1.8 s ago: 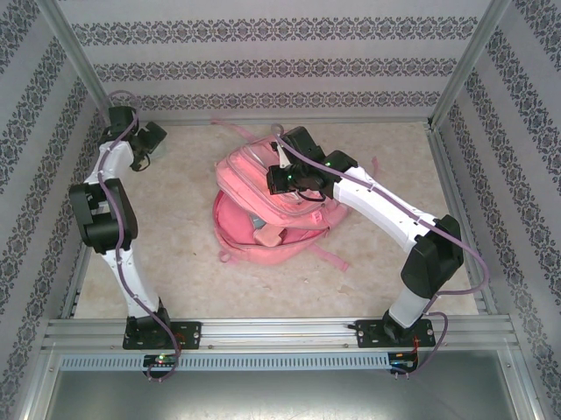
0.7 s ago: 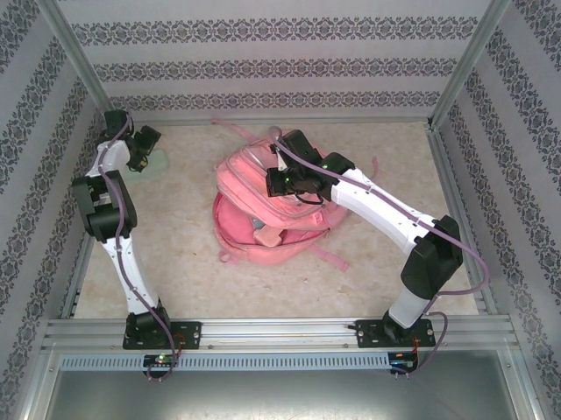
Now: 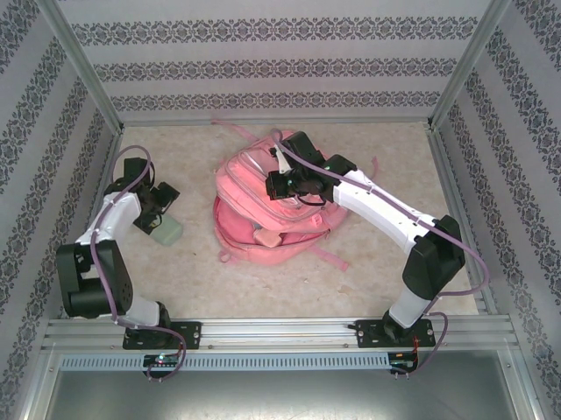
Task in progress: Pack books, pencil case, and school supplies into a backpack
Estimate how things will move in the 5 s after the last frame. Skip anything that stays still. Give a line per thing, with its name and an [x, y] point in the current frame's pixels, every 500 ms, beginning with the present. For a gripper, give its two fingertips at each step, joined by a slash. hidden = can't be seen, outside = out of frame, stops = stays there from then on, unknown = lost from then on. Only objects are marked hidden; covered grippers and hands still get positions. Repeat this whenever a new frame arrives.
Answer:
pale green pencil case: [158, 224] [158, 224] [160, 224] [172, 218] [217, 210] [235, 224] [237, 223] [239, 223] [252, 223] hidden hidden
robot's left gripper: [160, 220]/[177, 197] [158, 237]/[180, 215] [163, 241]/[181, 224] [171, 226]/[186, 212] [229, 227]/[245, 216] [239, 242]/[257, 229] [227, 232]/[254, 217] [229, 230]/[239, 226] [249, 229]/[258, 224] [211, 230]/[227, 221] [204, 183]/[223, 175]
robot's right gripper: [268, 185]/[268, 185] [271, 184]/[271, 184] [272, 185]/[272, 185] [274, 184]/[274, 184] [277, 177]/[277, 177] [277, 177]/[277, 177] [277, 177]/[277, 177] [277, 177]/[277, 177] [280, 176]/[280, 176] [282, 180]/[292, 179] [293, 233]/[301, 233]

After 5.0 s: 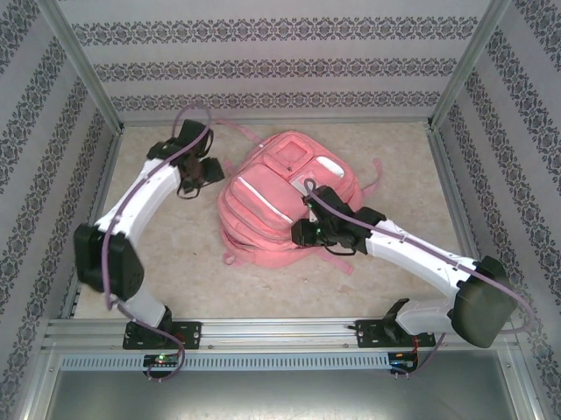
pink backpack: [287, 199] [286, 199] [282, 203] [267, 208] [277, 207] [291, 201] stops
robot's left gripper: [203, 184]/[222, 176] [251, 164]/[269, 161] [249, 180]/[263, 179] [229, 215]/[244, 210] [251, 231]/[266, 225] [268, 225]/[284, 217] [236, 255]/[251, 246] [244, 253]/[258, 243] [253, 246]/[260, 241] [260, 236]/[261, 235] [261, 234]/[262, 234]
robot's right gripper: [293, 232]/[300, 232] [293, 235]/[299, 235] [309, 224]/[315, 225] [308, 183]/[314, 184] [299, 152]/[305, 153] [309, 188]/[316, 188] [308, 228]/[315, 229] [302, 232]/[310, 232] [302, 235]/[310, 235] [282, 258]/[288, 255] [268, 264]/[274, 259]

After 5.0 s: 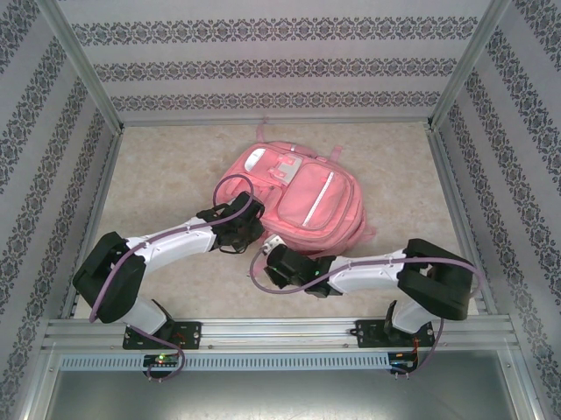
pink backpack: [293, 200] [293, 199] [291, 199] [291, 199] [291, 199] [291, 199] [291, 199] [291, 197] [290, 196] [290, 195] [292, 189]
robot's left gripper: [261, 234]/[262, 234] [261, 234]/[261, 234] [259, 233]/[260, 232] [258, 233]/[259, 231] [241, 236]/[252, 227] [250, 230]/[251, 230] [250, 227]/[251, 226] [250, 225]/[251, 224] [249, 223]/[249, 222] [250, 223]/[250, 223] [256, 225]/[256, 224]
robot's right gripper: [268, 265]/[274, 259] [264, 256]/[273, 249] [269, 246]/[269, 246] [282, 245]/[282, 245] [286, 245]/[286, 245] [274, 251]/[281, 246] [259, 256]/[270, 249] [260, 247]/[270, 241] [267, 239]/[267, 239] [297, 246]/[297, 246] [317, 235]/[318, 235]

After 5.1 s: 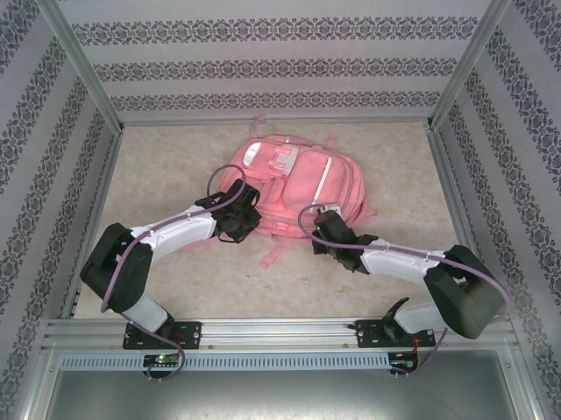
robot's right gripper: [319, 232]/[321, 231] [299, 242]/[306, 239] [283, 246]/[291, 242] [274, 240]/[283, 237] [275, 230]/[275, 230] [288, 235]/[288, 235] [310, 236]/[311, 236] [301, 244]/[313, 242] [277, 240]/[285, 239] [271, 237]/[278, 237] [268, 234]/[276, 236]

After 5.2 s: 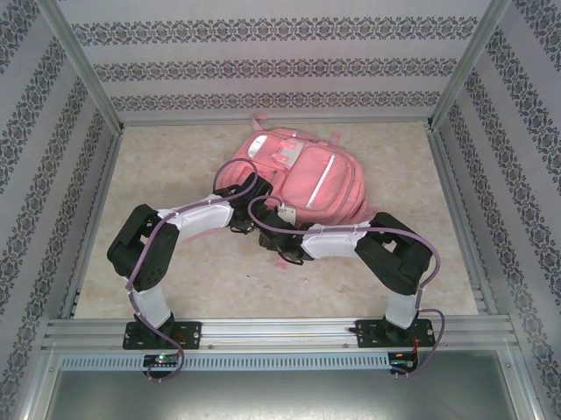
pink backpack: [294, 182] [294, 182] [294, 182] [293, 182] [287, 184] [274, 189] [271, 189] [270, 189] [269, 189] [253, 196] [237, 207]
robot's left gripper: [260, 218]/[260, 217] [260, 218]/[260, 217] [260, 218]/[260, 217] [259, 217]/[259, 216] [246, 215]/[247, 215] [225, 210]/[226, 208] [251, 227]/[259, 220] [284, 249]/[293, 238] [290, 241]/[291, 241] [236, 239]/[236, 238] [181, 234]/[183, 231]
robot's right gripper: [265, 232]/[277, 235] [271, 234]/[278, 235] [279, 236]/[280, 236] [286, 234]/[286, 234] [317, 241]/[317, 241] [324, 237]/[324, 237] [314, 243]/[314, 243] [312, 242]/[312, 242] [311, 242]/[311, 242] [308, 236]/[308, 236] [284, 244]/[284, 244]

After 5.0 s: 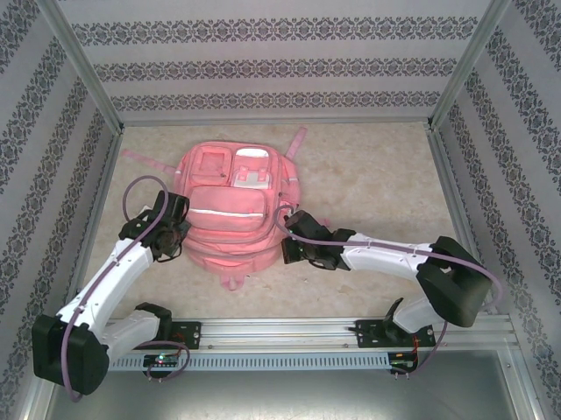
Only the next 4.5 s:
pink backpack: [237, 207] [237, 207] [237, 207] [235, 207] [230, 207] [240, 205] [250, 203] stops
robot's left gripper: [181, 234]/[183, 231] [219, 249]/[226, 238] [263, 256]/[271, 242] [259, 248]/[260, 247] [239, 248]/[239, 248] [260, 243]/[261, 243] [284, 239]/[301, 220] [208, 199]/[235, 179] [142, 215]/[173, 203] [156, 201]/[186, 195]
robot's right gripper: [284, 244]/[284, 244] [283, 244]/[283, 244] [283, 244]/[283, 244] [284, 242]/[284, 242] [294, 221]/[294, 221] [301, 203]/[301, 203] [317, 180]/[335, 181] [347, 170]/[379, 174] [369, 191]/[401, 194] [372, 187]/[402, 190]

